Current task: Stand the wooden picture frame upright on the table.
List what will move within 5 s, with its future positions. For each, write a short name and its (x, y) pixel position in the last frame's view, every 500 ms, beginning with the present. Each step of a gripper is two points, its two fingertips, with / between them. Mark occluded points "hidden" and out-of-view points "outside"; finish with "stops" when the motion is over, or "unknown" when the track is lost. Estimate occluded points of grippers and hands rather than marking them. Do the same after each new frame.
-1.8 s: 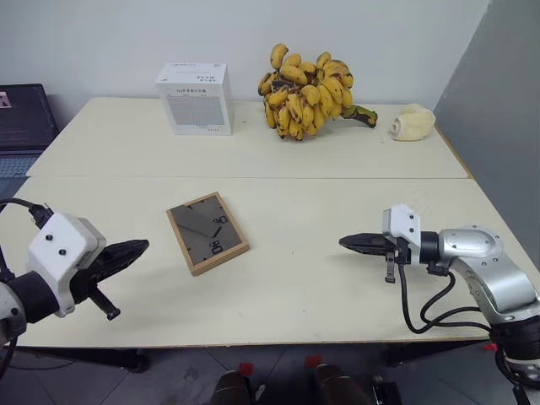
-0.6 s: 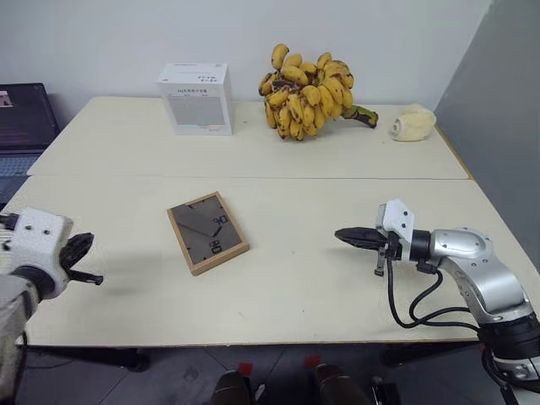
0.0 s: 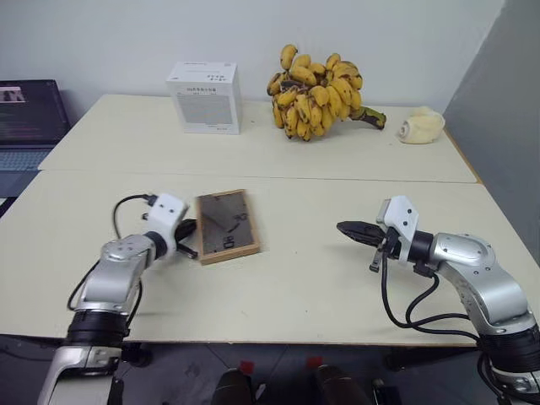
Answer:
wooden picture frame: (227, 226) (264, 225) (291, 223) (294, 222) (294, 222) (294, 222) (294, 222) (289, 220) (285, 216) (286, 212) (285, 187)
left gripper: (199, 224)/(197, 220) (236, 225)/(235, 222) (262, 224)/(261, 221) (251, 233)/(249, 231) (243, 237)/(241, 237) (256, 232)/(254, 233) (269, 237)/(265, 241) (277, 228)/(271, 235) (281, 225)/(276, 231) (278, 223)/(275, 229) (273, 208)/(271, 213)
right gripper: (337, 227)/(337, 224) (328, 222)/(330, 219) (317, 222)/(319, 219) (332, 215)/(333, 212) (347, 212)/(349, 210) (342, 225)/(344, 223) (333, 230)/(334, 227) (318, 233)/(319, 230) (308, 234)/(310, 231) (310, 233)/(312, 229) (333, 221)/(339, 212)

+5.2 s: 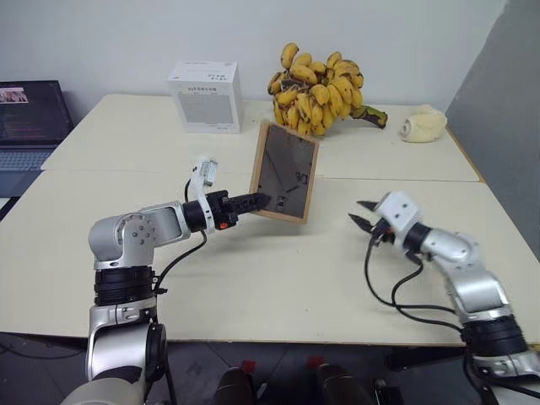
wooden picture frame: (284, 172) (300, 157) (307, 148) (305, 139) (308, 138) (291, 173) (281, 178) (279, 181) (280, 180) (281, 180) (277, 188)
left gripper: (271, 198)/(268, 203) (282, 192)/(278, 196) (286, 185)/(282, 189) (287, 173)/(283, 177) (289, 172)/(284, 176) (270, 199)/(267, 202) (259, 205)/(256, 208) (260, 207)/(256, 210) (260, 205)/(256, 209) (261, 204)/(256, 209) (262, 202)/(252, 213)
right gripper: (348, 213)/(356, 202) (304, 133)/(325, 115) (294, 132)/(318, 117) (302, 135)/(321, 122) (310, 165)/(343, 140) (348, 210)/(352, 176) (321, 183)/(333, 160) (309, 181)/(312, 153) (311, 173)/(312, 155) (312, 165)/(312, 156) (309, 171)/(309, 163)

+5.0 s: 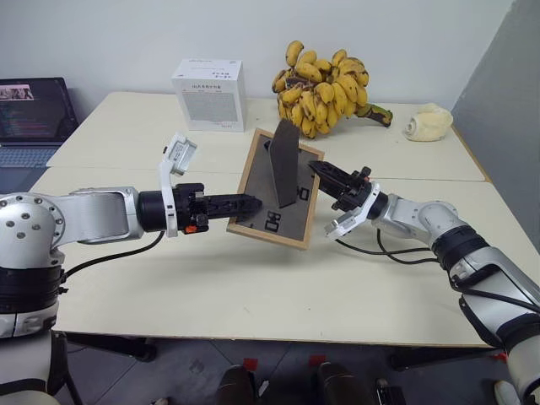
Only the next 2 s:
wooden picture frame: (277, 188) (258, 165) (255, 188) (251, 211) (247, 224)
left gripper: (262, 202)/(252, 213) (204, 246)/(189, 228) (200, 246)/(184, 227) (195, 246)/(179, 225) (197, 243)/(179, 222)
right gripper: (309, 171)/(309, 163) (289, 176)/(294, 162) (279, 213)/(283, 196) (269, 250)/(272, 230) (266, 274)/(267, 251)

